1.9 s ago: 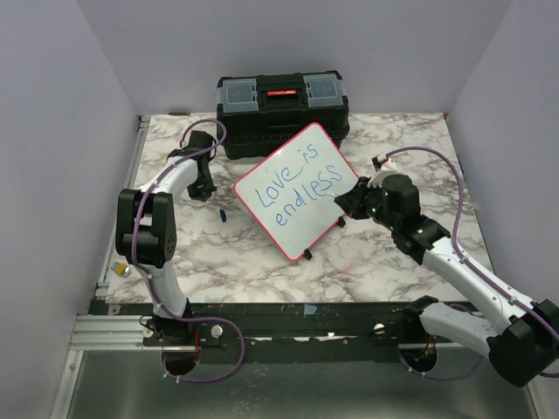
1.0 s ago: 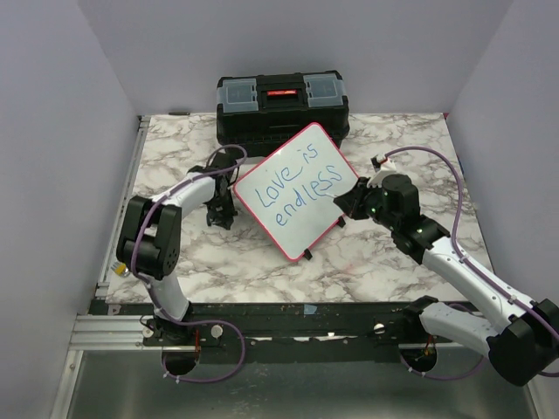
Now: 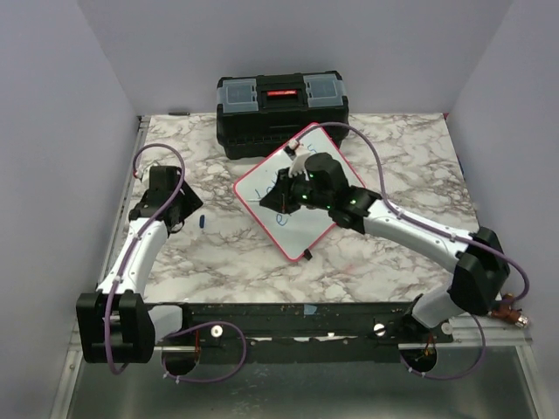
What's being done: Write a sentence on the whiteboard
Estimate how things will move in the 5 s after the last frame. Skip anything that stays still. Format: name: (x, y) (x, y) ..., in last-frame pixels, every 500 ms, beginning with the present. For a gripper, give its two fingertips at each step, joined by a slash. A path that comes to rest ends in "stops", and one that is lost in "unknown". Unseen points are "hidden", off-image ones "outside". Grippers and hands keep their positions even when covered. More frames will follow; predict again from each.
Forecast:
red-framed whiteboard: (300, 192) (300, 192) (300, 192) (300, 192) (300, 192) (300, 193) (300, 197) (304, 199) (308, 202) stops
white marker pen: (267, 201) (231, 204) (208, 205) (207, 203) (210, 205) (220, 216) (239, 245) (244, 238) (249, 231) (270, 225) (282, 222)
blue marker cap: (202, 222) (202, 222) (202, 222) (202, 222) (202, 222) (205, 226) (208, 232) stops
robot's left gripper: (178, 217)/(196, 203) (156, 216)/(173, 198) (148, 220)/(167, 203) (148, 221)/(167, 204) (148, 221)/(167, 204) (148, 221)/(167, 204) (150, 222)/(169, 205) (179, 229)/(193, 214) (203, 227)/(211, 215) (206, 237)/(212, 228) (209, 230)/(212, 225)
robot's right gripper: (261, 202)/(262, 202) (221, 205)/(222, 205) (196, 210)/(198, 209) (206, 215)/(208, 214) (208, 218)/(209, 217) (213, 223)/(215, 222) (234, 252)/(236, 252) (229, 241)/(231, 240) (242, 232)/(244, 231) (268, 221)/(270, 220) (276, 221)/(278, 220)

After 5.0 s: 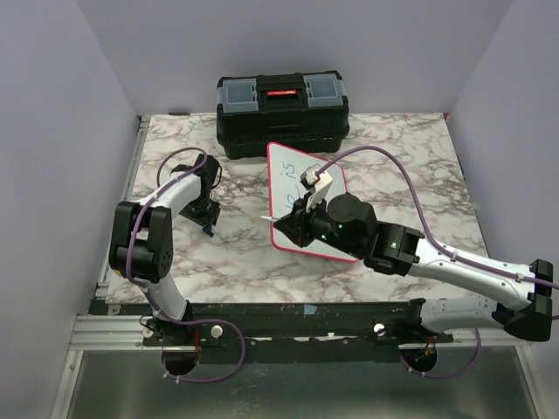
white marker pen: (282, 222) (283, 220) (284, 221) (285, 223) (287, 227) (286, 231) (282, 234) (279, 236) (278, 237) (268, 206) (279, 201)
blue marker cap: (208, 232) (208, 232) hidden hidden hidden hidden hidden (210, 226) (209, 225) (217, 230) (228, 248)
robot's left gripper: (209, 230)/(212, 225) (217, 243)/(217, 242) (175, 215)/(175, 215) (175, 226)/(200, 238) (186, 227)/(208, 246) (186, 220)/(215, 230) (199, 241)/(222, 228) (208, 222)/(221, 213) (202, 225)/(213, 217) (213, 222)/(223, 216) (226, 246)/(232, 244)
robot's right gripper: (276, 221)/(278, 220) (277, 220)/(279, 219) (273, 215)/(275, 213) (277, 222)/(279, 221) (284, 228)/(286, 227) (281, 232)/(282, 231) (276, 237)/(277, 236) (273, 237)/(275, 236) (272, 238)/(273, 237) (261, 206)/(263, 204) (276, 201)/(278, 200)

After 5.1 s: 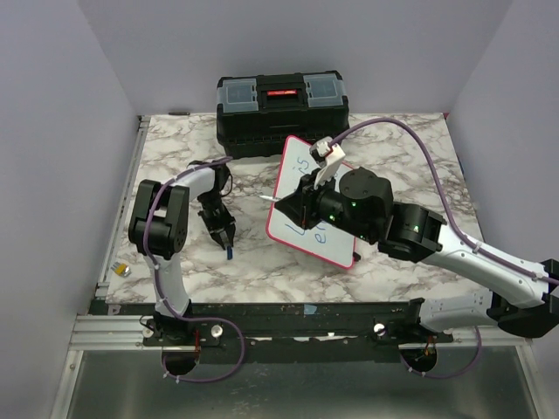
white marker pen: (282, 202) (282, 205) (282, 205) (284, 195) (281, 191) (271, 203) (266, 205) (264, 204) (263, 205) (258, 208) (256, 210)
blue marker cap: (230, 253) (232, 254) (233, 255) hidden hidden hidden hidden (242, 212) (242, 213) hidden hidden
robot's left gripper: (225, 248)/(232, 246) (226, 255)/(235, 250) (234, 254)/(235, 254) (230, 222)/(231, 222) (235, 210)/(236, 211) (239, 209)/(239, 210) (241, 208)/(241, 210) (242, 210)/(243, 211) (243, 210)/(243, 211) (242, 214)/(243, 215) (243, 216)/(244, 217)
robot's right gripper: (277, 202)/(279, 201) (277, 204)/(279, 203) (277, 207)/(279, 206) (274, 204)/(276, 203) (276, 184)/(278, 183) (262, 206)/(264, 205) (259, 210)/(260, 209) (257, 208)/(259, 207) (256, 209)/(257, 208) (251, 212)/(253, 210) (250, 214)/(252, 213)

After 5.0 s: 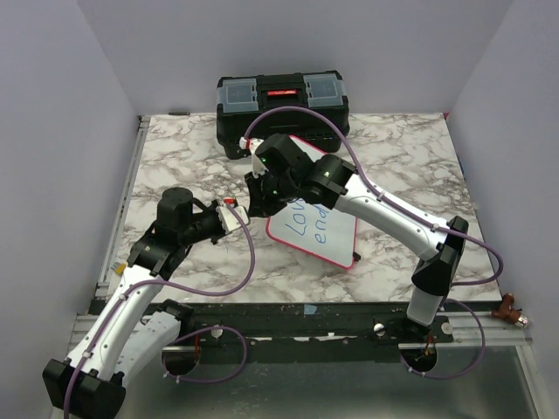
white marker pen: (256, 210) (255, 213) hidden hidden hidden (263, 222) (265, 217) (266, 219) (265, 215) (262, 209) (242, 197)
robot's left gripper: (243, 216)/(244, 217) (244, 220)/(245, 221) (248, 232)/(249, 234) (254, 237)/(254, 239) (255, 214)/(257, 236) (247, 211)/(252, 240) (251, 207)/(257, 232) (256, 208)/(260, 222) (261, 218)/(262, 220) (259, 213)/(260, 215) (237, 206)/(239, 206)
robot's right gripper: (250, 214)/(252, 213) (249, 218)/(250, 217) (253, 230)/(254, 228) (257, 235)/(257, 233) (247, 238)/(248, 236) (256, 224)/(257, 223) (260, 219)/(261, 217) (260, 220)/(261, 218) (261, 218)/(262, 216) (258, 210)/(283, 189) (288, 181)/(320, 170)

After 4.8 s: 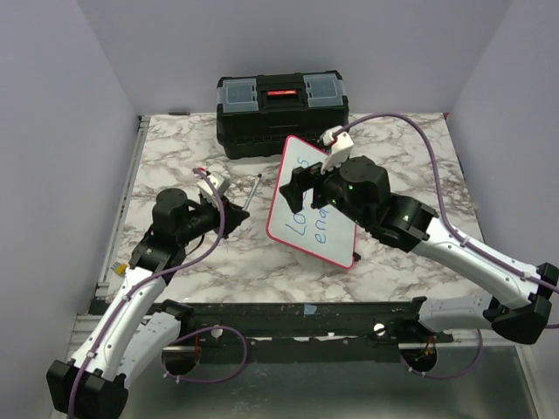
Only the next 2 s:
white marker pen: (251, 195) (230, 202) (237, 212) (250, 212) (258, 211)
robot's left gripper: (247, 210)/(248, 212) (232, 218)/(234, 218) (236, 218)/(241, 217) (222, 211)/(248, 203) (188, 181)/(220, 178)
robot's right gripper: (281, 187)/(312, 172) (288, 184)/(321, 174) (292, 184)/(324, 176) (301, 181)/(335, 175) (304, 183)/(338, 177)

